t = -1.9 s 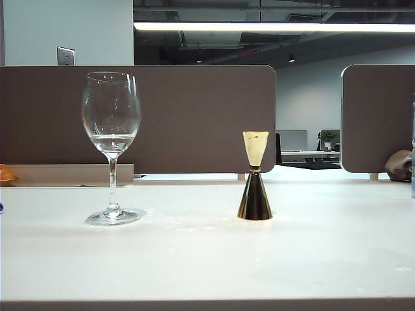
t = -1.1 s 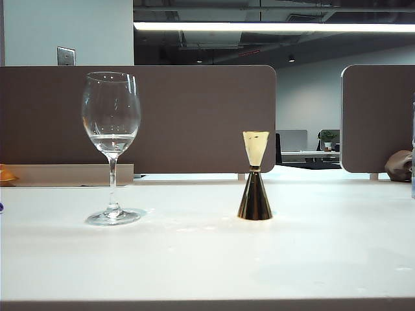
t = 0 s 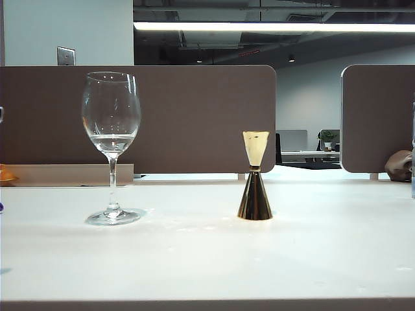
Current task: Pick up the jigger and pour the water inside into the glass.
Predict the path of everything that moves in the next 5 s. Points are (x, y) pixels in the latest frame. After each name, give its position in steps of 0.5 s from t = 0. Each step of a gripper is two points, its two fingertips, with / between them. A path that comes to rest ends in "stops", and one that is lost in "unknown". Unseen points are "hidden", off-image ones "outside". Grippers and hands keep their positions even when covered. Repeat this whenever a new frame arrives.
robot's right gripper: outside outside (408, 2)/outside (353, 80)/(362, 82) (298, 143)/(309, 145) (276, 162)/(303, 167) (259, 158)/(284, 163) (238, 164)/(263, 169) (234, 169)/(255, 173) (236, 168)/(251, 171) (239, 168)/(248, 169)

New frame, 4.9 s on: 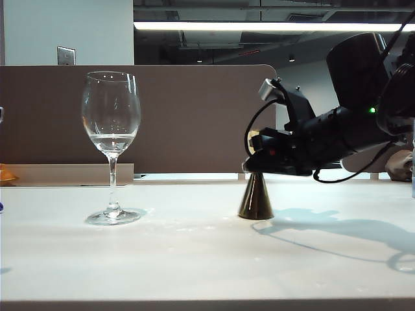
gold metal jigger: (257, 175) (257, 171) (252, 125) (241, 74) (216, 38) (181, 47) (169, 60) (166, 64) (157, 65) (145, 67) (151, 71)
robot's right gripper: (239, 168)/(248, 170) (241, 167)/(247, 168) (241, 139)/(246, 140) (213, 52)/(219, 54) (203, 28)/(209, 30) (157, 39)/(163, 40) (145, 55)/(151, 56) (142, 60)/(148, 59) (144, 69)/(148, 67) (124, 65)/(129, 63) (130, 70)/(133, 66)

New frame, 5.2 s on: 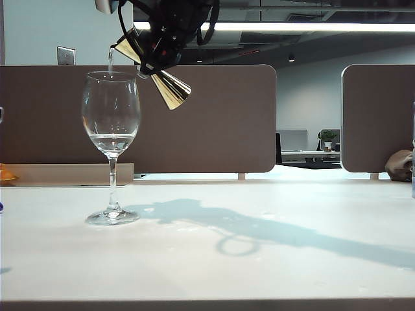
gold metal jigger: (152, 71) (154, 70) (157, 66) (158, 53) (154, 41) (190, 10) (257, 33) (263, 99) (259, 145) (252, 176) (250, 177)
robot's right gripper: (132, 71)/(135, 67) (133, 72)/(134, 67) (141, 74)/(140, 68) (141, 57)/(139, 50) (136, 45)/(134, 38) (166, 8)/(171, 4) (234, 20)/(241, 20) (250, 101)/(256, 102) (242, 145)/(248, 145) (236, 170)/(242, 170) (234, 171)/(243, 171)

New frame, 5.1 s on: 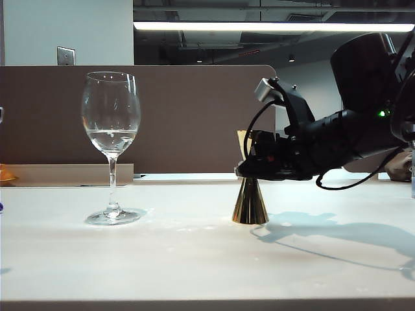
robot's right gripper: (231, 172)/(245, 173) (230, 174)/(251, 176) (266, 157)/(290, 160) (349, 117)/(353, 117) outside outside outside outside outside outside outside

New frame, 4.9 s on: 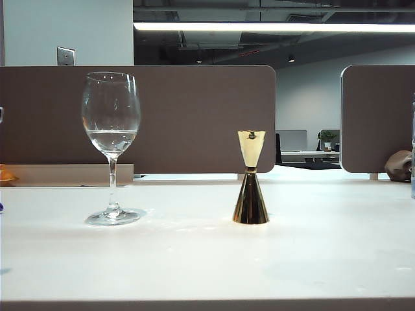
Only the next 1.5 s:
robot's left gripper: (0, 130)/(0, 130) outside outside outside

